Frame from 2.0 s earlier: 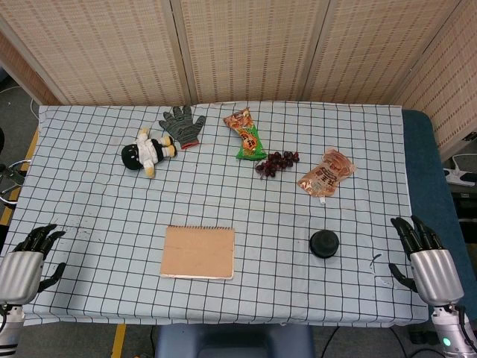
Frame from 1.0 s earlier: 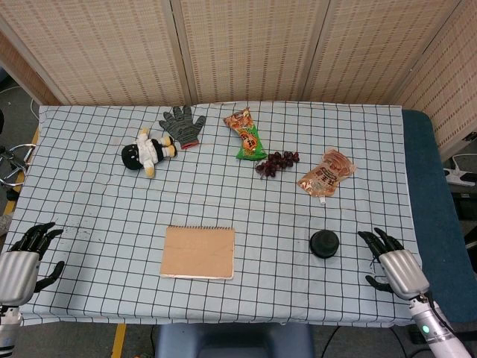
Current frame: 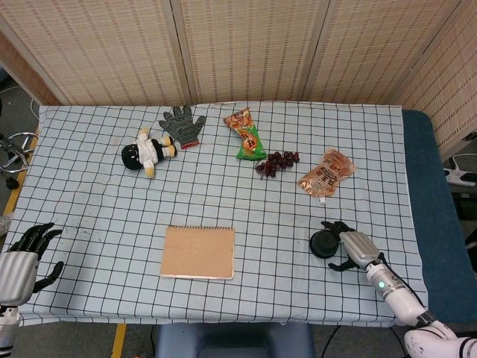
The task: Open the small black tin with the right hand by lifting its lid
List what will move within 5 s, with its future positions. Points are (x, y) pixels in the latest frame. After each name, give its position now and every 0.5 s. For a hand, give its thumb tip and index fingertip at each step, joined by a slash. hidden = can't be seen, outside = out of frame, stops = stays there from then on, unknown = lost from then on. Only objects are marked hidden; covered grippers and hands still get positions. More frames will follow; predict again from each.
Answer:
round black tin lid: (324, 243) (323, 244) (323, 245) (320, 248) (320, 242) (330, 234) (337, 231) (325, 233) (333, 229) (310, 240) (312, 237)
round black tin base: (324, 244) (323, 245) (323, 245) (321, 248) (320, 242) (330, 234) (337, 231) (325, 233) (334, 229) (311, 240) (313, 237)
right robot hand: (329, 265)/(321, 223) (324, 260)/(317, 225) (323, 260)/(316, 227) (322, 263)/(314, 233) (320, 257)/(312, 227) (331, 250)/(323, 219) (339, 248)/(329, 216) (325, 250)/(317, 218) (334, 245)/(327, 214) (314, 258)/(300, 225) (314, 254)/(303, 223)

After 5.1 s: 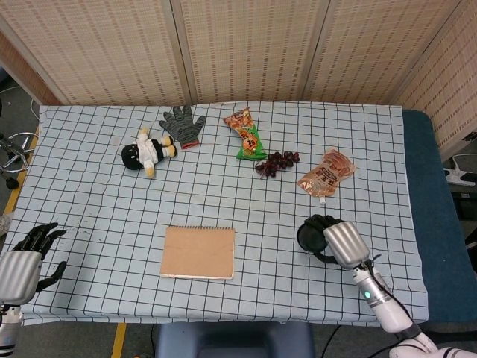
round black tin lid: (313, 236) (319, 240) (334, 240) (337, 241) (337, 241) (337, 243) (339, 243) (340, 243) (341, 242) stops
round black tin base: (314, 236) (319, 241) (333, 240) (337, 242) stops
right robot hand: (315, 253)/(305, 222) (320, 257)/(311, 225) (336, 255)/(327, 225) (341, 257)/(330, 225) (340, 256)/(330, 220) (339, 257)/(331, 229) (342, 258)/(333, 228) (341, 258)/(332, 222) (341, 255)/(334, 222) (343, 254)/(338, 226) (344, 253)/(339, 227)

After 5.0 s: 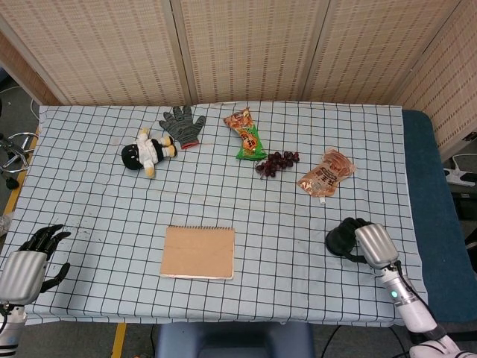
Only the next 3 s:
round black tin lid: (342, 239) (341, 239) (339, 240) (339, 239) (350, 235) (368, 233) (366, 235)
right robot hand: (344, 253)/(339, 227) (346, 251)/(339, 227) (347, 252)/(338, 222) (344, 251)/(339, 224) (354, 248)/(351, 220) (373, 247)/(370, 216) (376, 250)/(370, 216)

